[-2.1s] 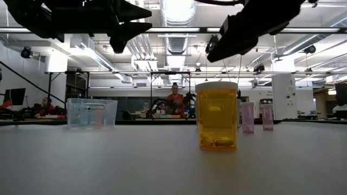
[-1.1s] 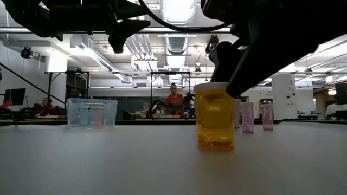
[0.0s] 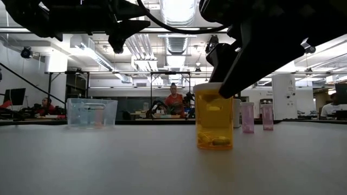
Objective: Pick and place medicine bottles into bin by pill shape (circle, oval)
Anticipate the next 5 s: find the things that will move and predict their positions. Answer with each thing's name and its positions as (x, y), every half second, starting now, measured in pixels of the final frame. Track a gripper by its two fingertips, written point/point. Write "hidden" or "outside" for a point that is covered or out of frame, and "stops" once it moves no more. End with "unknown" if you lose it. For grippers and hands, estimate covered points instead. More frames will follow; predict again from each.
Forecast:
amber pill bottle with white cap: (214, 116) (212, 111) (202, 62) (222, 72) (226, 90) (225, 108) (224, 114) stops
robot's left gripper: (150, 23)/(149, 13) (150, 23)/(149, 13) (150, 23)/(149, 13) (150, 22)/(149, 13) (150, 22)/(149, 14) (150, 22)/(149, 14) (150, 22)/(149, 14) (150, 22)/(149, 14) (150, 22)/(149, 13) (154, 16)/(153, 5) (186, 27)/(188, 17)
robot's right gripper: (214, 97)/(199, 102) (211, 92)/(199, 98) (199, 48)/(198, 56) (216, 63)/(222, 65) (221, 83)/(227, 84) (220, 102)/(227, 101) (218, 106)/(226, 105) (218, 89)/(226, 89) (218, 38)/(221, 43) (234, 0)/(231, 8) outside

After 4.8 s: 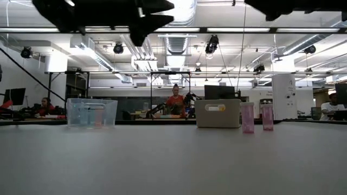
pink pill bottle: (248, 118) (248, 118) (248, 118) (248, 118) (248, 118) (248, 118) (248, 118) (241, 108) (206, 85) (151, 71) (113, 81)
robot's left gripper: (173, 18)/(173, 7) (193, 49)/(196, 41) (212, 58)/(217, 51) (248, 74)/(256, 71) (246, 88)/(254, 87) (246, 105)/(256, 106) (246, 104)/(253, 106) (246, 98)/(250, 99) (213, 75)/(215, 75) (149, 60)/(152, 60) (102, 75)/(105, 74)

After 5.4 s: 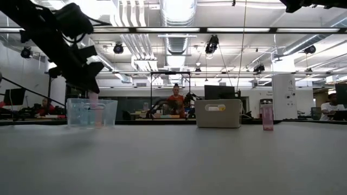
pink pill bottle: (94, 99) (96, 110) (96, 114) (94, 112) (93, 114) stops
robot's left gripper: (93, 91)/(97, 91) (94, 105)/(98, 107) (96, 104)/(100, 105) (93, 101)/(97, 102) (93, 105)/(97, 106) (92, 104)/(99, 106) (97, 96)/(105, 97) (135, 32)/(134, 25) (138, 23)/(137, 17) stops
robot's right gripper: outside outside outside outside outside outside outside outside/(255, 5) (252, 48)/(259, 57) (262, 88)/(271, 89) (256, 100)/(263, 99)

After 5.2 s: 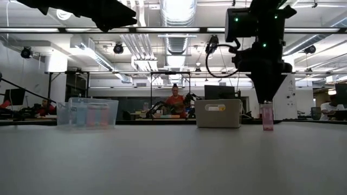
pink pill bottle: (267, 117) (267, 117) (263, 113) (243, 108) (211, 110) (179, 111) (180, 115) stops
robot's left gripper: (136, 22)/(135, 16) (136, 22)/(135, 16) (136, 22)/(135, 16) (136, 23)/(135, 16) (136, 24)/(135, 17) (136, 24)/(135, 17) (136, 24)/(135, 17) (136, 25)/(135, 19) (147, 53)/(147, 47) (175, 73)/(176, 69) (184, 100)/(187, 100)
robot's right gripper: (256, 106)/(263, 105) (260, 120)/(265, 117) (260, 118)/(263, 117) (233, 97)/(237, 98) (188, 98)/(190, 99) (174, 111)/(176, 110) (174, 111)/(177, 111) (182, 80)/(185, 82) (200, 52)/(201, 56) (215, 21)/(214, 26) (232, 16)/(230, 22)

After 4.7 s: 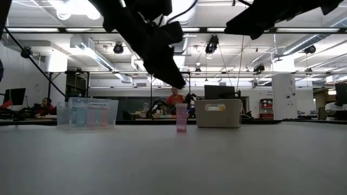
pink pill bottle: (181, 118) (181, 118) (181, 118) (181, 112) (141, 89) (113, 90) (99, 102) (88, 113) stops
robot's left gripper: (179, 87)/(182, 84) (182, 107)/(185, 109) (181, 109)/(183, 110) (181, 103)/(182, 104) (145, 78)/(147, 78) (94, 88)/(98, 88) (85, 104)/(90, 104) (84, 109)/(89, 110) (85, 103)/(91, 104) (107, 65)/(111, 63) (97, 17)/(94, 13)
robot's right gripper: (225, 21)/(223, 27) (233, 17)/(230, 23) (233, 18)/(230, 23) (233, 19)/(230, 24) (233, 21)/(231, 26) (233, 21)/(231, 26) (233, 21)/(231, 26) (233, 21)/(231, 26) (233, 21)/(231, 26) (240, 21)/(237, 23) (271, 3)/(266, 5)

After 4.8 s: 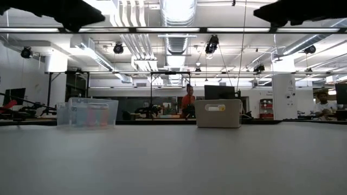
robot's left gripper: (106, 21)/(103, 16) (85, 19)/(79, 14) (84, 29)/(79, 25) (86, 37)/(81, 33) (86, 38)/(81, 35) (86, 40)/(81, 36) stops
robot's right gripper: (261, 4)/(256, 7) (281, 2)/(277, 4) (284, 11)/(283, 11) (283, 44)/(283, 44) (282, 45)/(282, 46) (280, 49)/(280, 49) (274, 53)/(274, 53) (273, 55)/(273, 55) stops

